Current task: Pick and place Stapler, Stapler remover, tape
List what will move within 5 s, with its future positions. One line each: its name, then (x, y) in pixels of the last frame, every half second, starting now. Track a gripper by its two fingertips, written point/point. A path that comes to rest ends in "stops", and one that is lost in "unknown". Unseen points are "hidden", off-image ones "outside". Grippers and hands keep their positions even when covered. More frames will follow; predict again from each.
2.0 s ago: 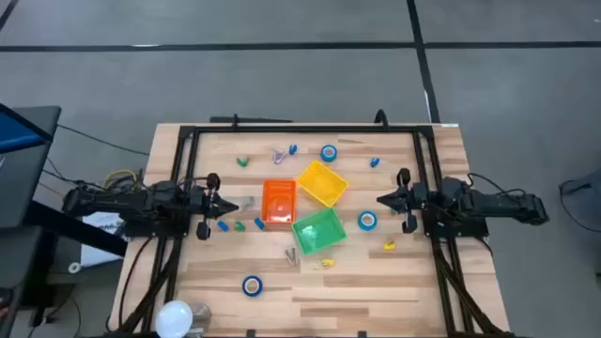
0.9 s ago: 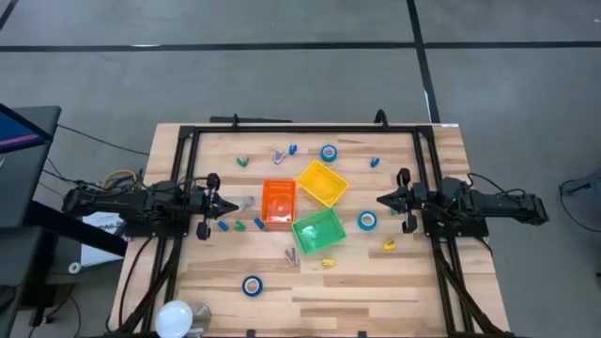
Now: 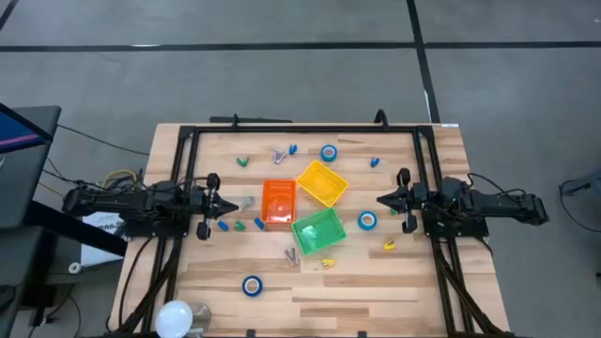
robot's right gripper: (377, 199)/(377, 199) (377, 199)/(377, 199) (377, 199)/(377, 199) (377, 199)/(377, 199) (377, 199)/(377, 199) (377, 199)/(377, 199) (377, 199)/(377, 199) (382, 193)/(382, 193) (400, 171)/(400, 171) (421, 150)/(421, 150) (402, 148)/(402, 148)

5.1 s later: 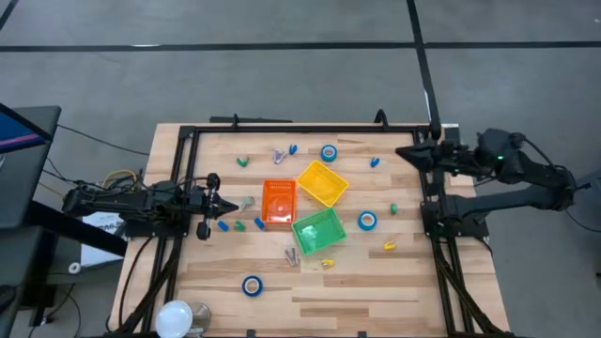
blue tape roll: (367, 221) (367, 221) (367, 221) (367, 221) (367, 221) (367, 221) (367, 221) (367, 221) hidden (360, 218) (352, 207)
robot's right gripper: (394, 151)/(394, 151) (378, 168)/(378, 168) (379, 194)/(379, 193) (376, 214)/(376, 202) (372, 229)/(371, 214) (368, 233)/(367, 219) (366, 233)/(367, 219) (364, 231)/(365, 222) (365, 229)/(365, 226) (359, 229)/(359, 226) (351, 221)/(351, 218)

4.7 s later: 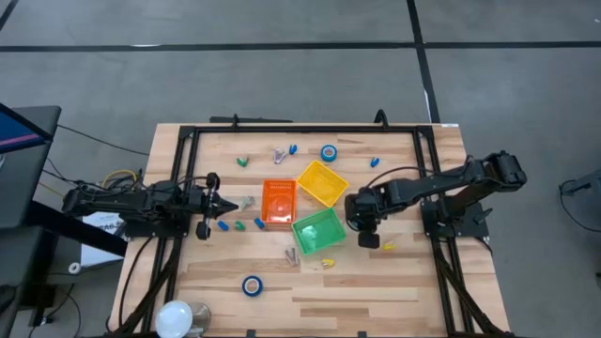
blue tape roll: (360, 218) (347, 199) (335, 181) (326, 168) (319, 160) (317, 176) (316, 180) stops
robot's right gripper: (357, 227)/(357, 224) (343, 213)/(343, 210) (331, 189)/(331, 186) (320, 170)/(320, 167) (317, 168)/(318, 165) (312, 182)/(313, 180) (313, 186)/(315, 180) (316, 185)/(320, 174) (323, 179)/(327, 168) (344, 196)/(348, 185) (364, 204)/(372, 196)

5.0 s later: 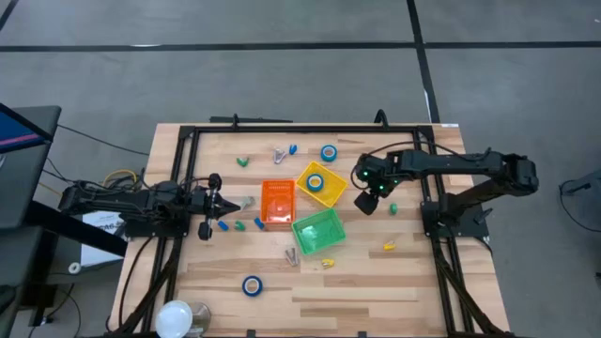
robot's right gripper: (363, 204)/(370, 195) (378, 212)/(389, 204) (383, 209)/(396, 202) (375, 216)/(387, 209) (373, 210)/(385, 203) (380, 208)/(393, 202) (378, 212)/(391, 206) (378, 208)/(392, 204) (386, 211)/(400, 207) stops

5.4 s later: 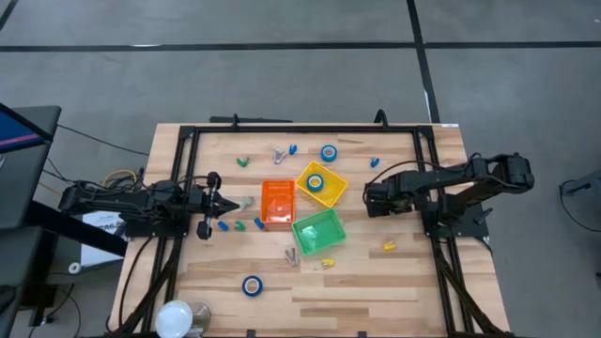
robot's right gripper: (386, 212)/(395, 210) (386, 211)/(390, 211) (385, 211)/(389, 210) (370, 200)/(373, 199) (355, 186)/(358, 184) (337, 191)/(339, 188) (317, 210)/(319, 206) (314, 234)/(315, 230) stops

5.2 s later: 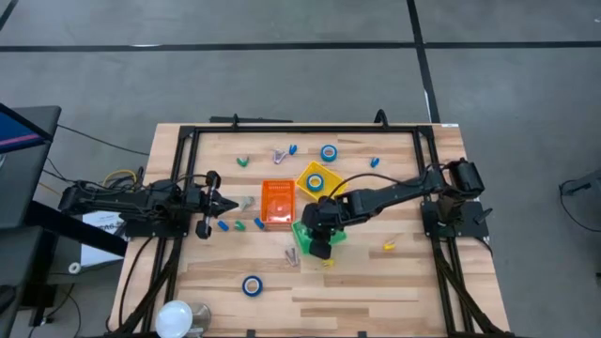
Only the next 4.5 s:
robot's right gripper: (309, 236)/(310, 233) (308, 236)/(309, 232) (308, 239)/(310, 229) (313, 242)/(315, 228) (335, 251)/(335, 236) (375, 251)/(374, 236) (394, 256)/(390, 242) (390, 254)/(386, 241) stops

